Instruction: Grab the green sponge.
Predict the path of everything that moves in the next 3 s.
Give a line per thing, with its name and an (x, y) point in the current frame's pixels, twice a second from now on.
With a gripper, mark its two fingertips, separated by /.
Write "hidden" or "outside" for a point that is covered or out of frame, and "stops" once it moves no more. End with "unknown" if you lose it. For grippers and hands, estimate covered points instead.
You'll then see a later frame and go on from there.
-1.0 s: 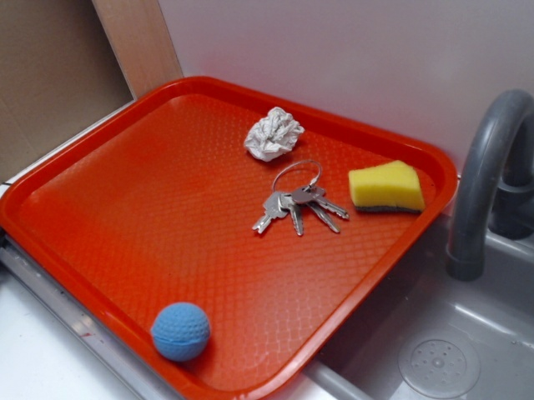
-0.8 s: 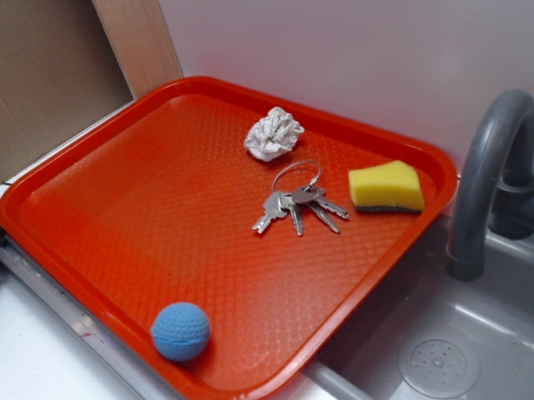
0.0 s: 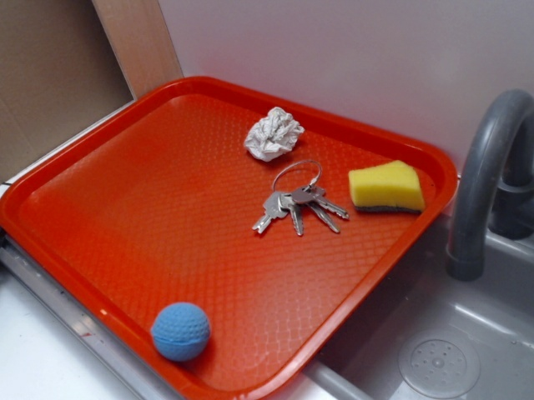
robot's right gripper: outside outside/(71, 19) (220, 39)/(227, 75) (336, 134)/(344, 176) (383, 173)/(382, 213) (389, 179)/(386, 205) (340, 152)/(343, 172)

